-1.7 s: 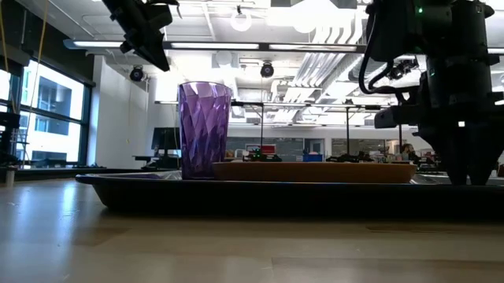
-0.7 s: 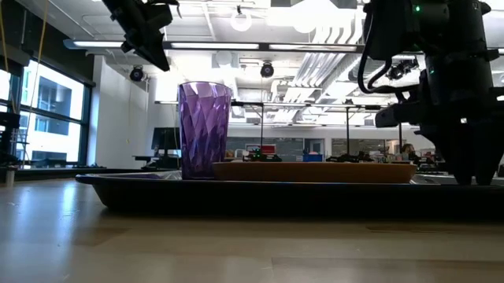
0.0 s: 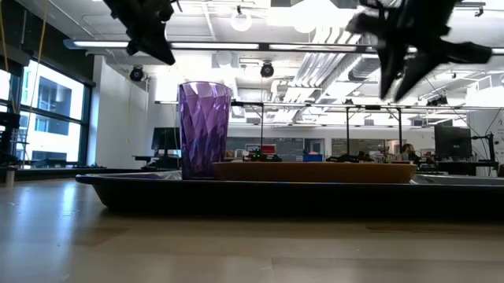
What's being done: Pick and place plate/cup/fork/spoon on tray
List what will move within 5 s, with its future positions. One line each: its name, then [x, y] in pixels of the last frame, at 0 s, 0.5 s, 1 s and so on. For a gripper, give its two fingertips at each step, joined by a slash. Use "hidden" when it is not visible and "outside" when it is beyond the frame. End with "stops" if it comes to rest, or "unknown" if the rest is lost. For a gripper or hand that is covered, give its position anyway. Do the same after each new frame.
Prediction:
robot's left gripper: [173, 64]/[174, 63] [162, 73]/[163, 72] [162, 61]/[163, 60] [163, 60]/[164, 59] [163, 60]/[164, 59] [163, 60]/[164, 59] [163, 60]/[164, 59] [163, 60]/[164, 59] [161, 44]/[161, 43] [152, 17]/[151, 16] [127, 33]/[126, 32]
robot's right gripper: [385, 103]/[395, 106] [394, 90]/[404, 94] [430, 118]/[444, 120] [453, 154]/[472, 155] [457, 189]/[490, 188] [468, 195]/[501, 193] [475, 195]/outside [455, 156]/[486, 154] [334, 54]/[351, 62] [295, 4]/[305, 15] outside/[296, 0]

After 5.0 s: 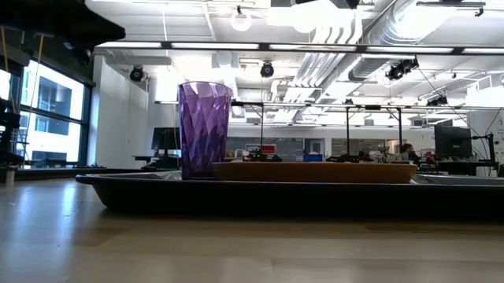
robot's left gripper: [127, 33]/[126, 32] [129, 66]/[129, 64] [139, 81]/[138, 80] [140, 91]/[140, 90] stops
robot's right gripper: outside/[296, 0] outside/[292, 6] outside outside outside/[380, 13] [403, 22]/[396, 37] [403, 53]/[394, 66] [402, 68]/[393, 80] stops

